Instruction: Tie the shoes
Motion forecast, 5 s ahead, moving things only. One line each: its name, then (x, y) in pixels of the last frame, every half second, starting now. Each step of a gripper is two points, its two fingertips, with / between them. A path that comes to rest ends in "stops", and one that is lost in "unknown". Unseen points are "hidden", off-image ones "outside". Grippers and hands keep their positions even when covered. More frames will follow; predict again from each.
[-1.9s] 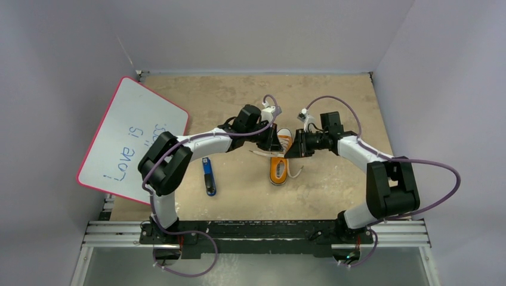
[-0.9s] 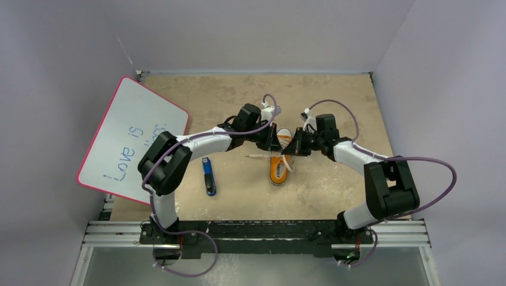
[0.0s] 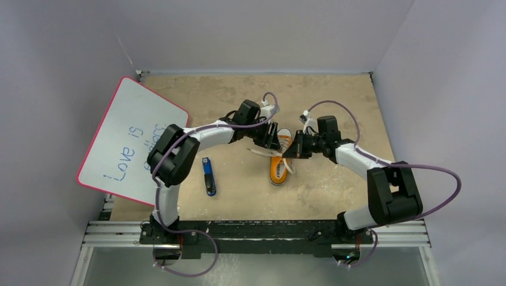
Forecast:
robot's left gripper: (275, 147)/(281, 149) (277, 153)/(281, 154) (278, 153)/(283, 155) (278, 152)/(283, 154) (277, 154)/(281, 155) (278, 154)/(278, 155) (279, 151)/(279, 152) (278, 153)/(279, 153) (279, 152)/(282, 154) (283, 150)/(284, 150) (286, 150)/(287, 151)

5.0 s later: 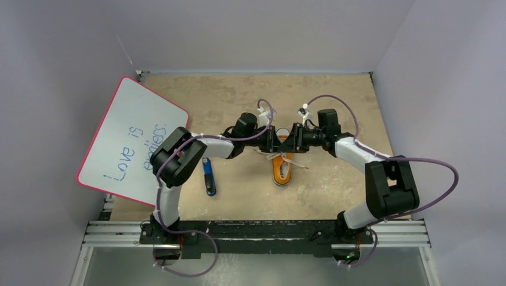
robot's left gripper: (286, 151)/(287, 151) (288, 151)/(289, 151) (288, 152)/(289, 152) (289, 152)/(289, 152) (288, 152)/(289, 152) (276, 148)/(282, 150) (270, 150)/(275, 151) (272, 155)/(272, 155) (268, 164)/(272, 165) (269, 161)/(278, 163) (273, 163)/(275, 164)
robot's right gripper: (277, 150)/(280, 150) (293, 146)/(298, 146) (292, 150)/(295, 147) (286, 153)/(287, 150) (287, 151)/(287, 151) (287, 151)/(287, 151) (288, 152)/(288, 152) (289, 152)/(289, 152) stops

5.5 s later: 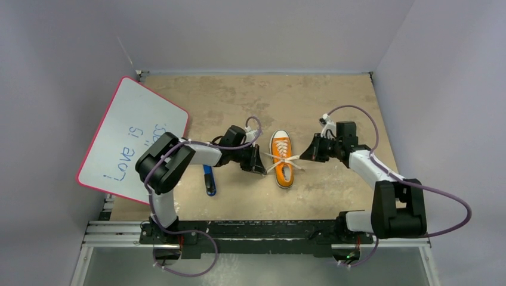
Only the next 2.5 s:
robot's left gripper: (265, 173)/(266, 173) (264, 173)/(265, 173) (261, 173)/(261, 174) (247, 169)/(257, 171) (236, 155)/(247, 159) (221, 91)/(237, 93)
robot's right gripper: (301, 156)/(301, 156) (309, 156)/(309, 156) (321, 152)/(321, 152) (310, 137)/(322, 140) (297, 146)/(315, 150) (327, 105)/(352, 106)

